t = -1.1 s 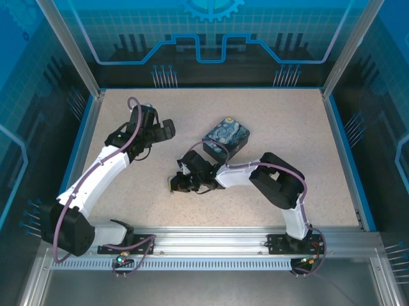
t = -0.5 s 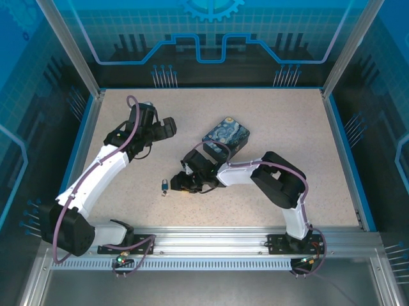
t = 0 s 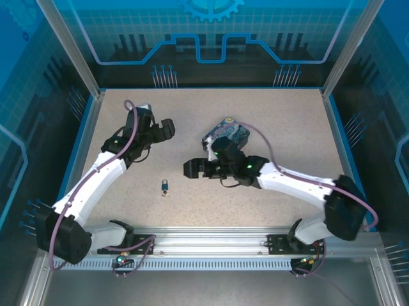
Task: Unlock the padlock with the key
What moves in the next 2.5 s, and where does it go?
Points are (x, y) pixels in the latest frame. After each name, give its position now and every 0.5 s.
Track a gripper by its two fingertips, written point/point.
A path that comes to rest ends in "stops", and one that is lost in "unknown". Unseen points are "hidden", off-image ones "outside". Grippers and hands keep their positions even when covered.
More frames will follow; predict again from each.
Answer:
robot's left gripper: (146, 131)/(168, 125) (140, 135)/(163, 132) (121, 135)/(145, 132) (128, 147)/(150, 145) (132, 142)/(153, 142) (133, 142)/(154, 142)
robot's right gripper: (185, 170)/(202, 169) (259, 139)/(280, 146) (286, 139)/(309, 147) (277, 145)/(300, 148) (270, 144)/(291, 144) (268, 144)/(290, 143)

